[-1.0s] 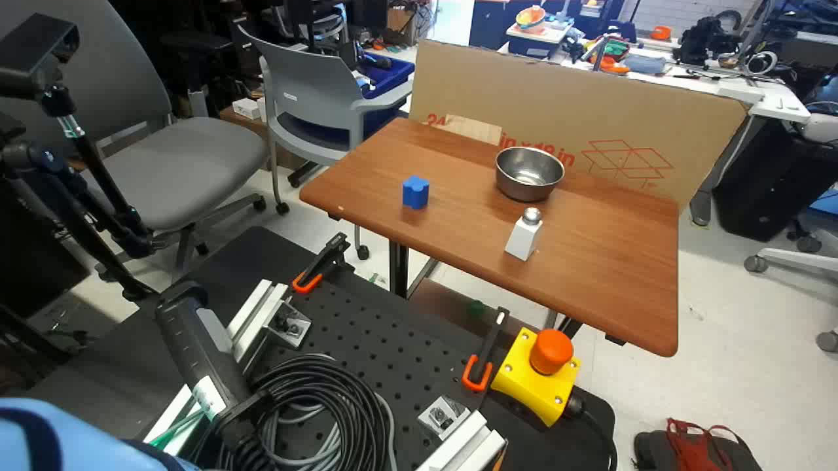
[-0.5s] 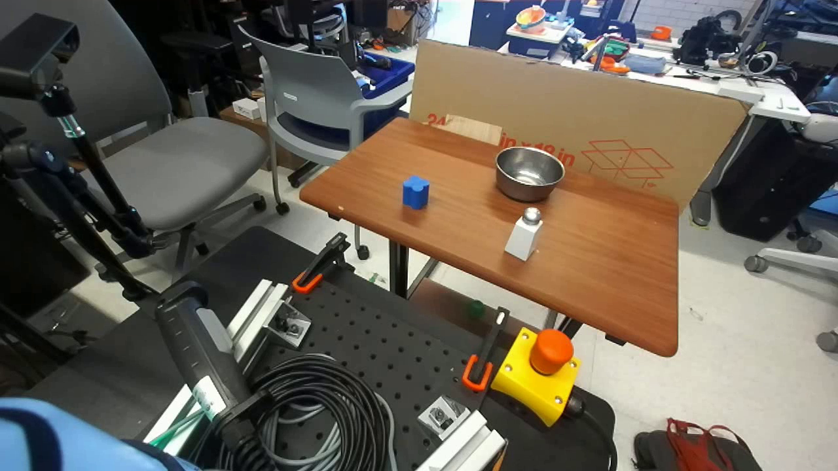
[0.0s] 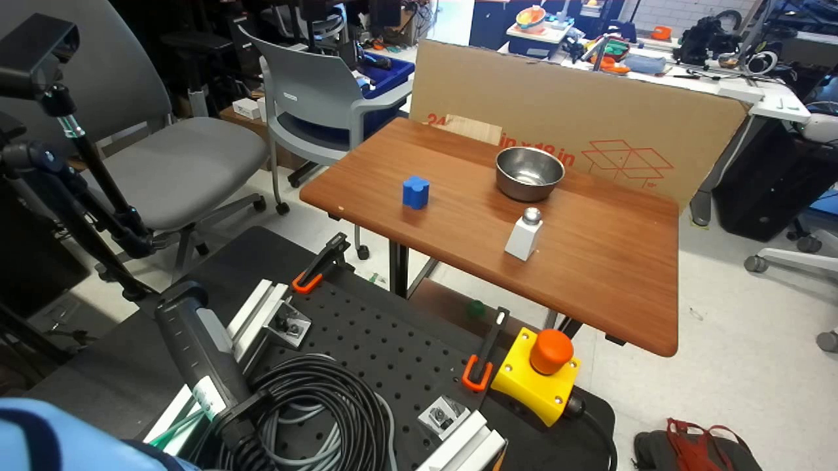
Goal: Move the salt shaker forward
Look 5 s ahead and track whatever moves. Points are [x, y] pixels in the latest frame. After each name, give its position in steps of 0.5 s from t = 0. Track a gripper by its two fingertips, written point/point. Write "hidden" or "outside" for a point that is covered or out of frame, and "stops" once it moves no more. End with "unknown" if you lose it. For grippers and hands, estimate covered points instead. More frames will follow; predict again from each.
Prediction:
white salt shaker: [525, 235] [525, 235] [525, 235] [525, 235] [525, 235] [526, 237] [538, 222] [606, 157] [655, 152] [660, 187] [654, 206]
gripper: [389, 25]/[322, 21] [495, 94]/[429, 64] [541, 173]/[482, 140] [567, 202]/[508, 177] [575, 227]/[515, 208] [549, 239]/[515, 228] [551, 222]/[530, 215] [616, 162]/[595, 152] [669, 153]/[652, 140] [670, 193]/[657, 182] [663, 213]/[646, 199]

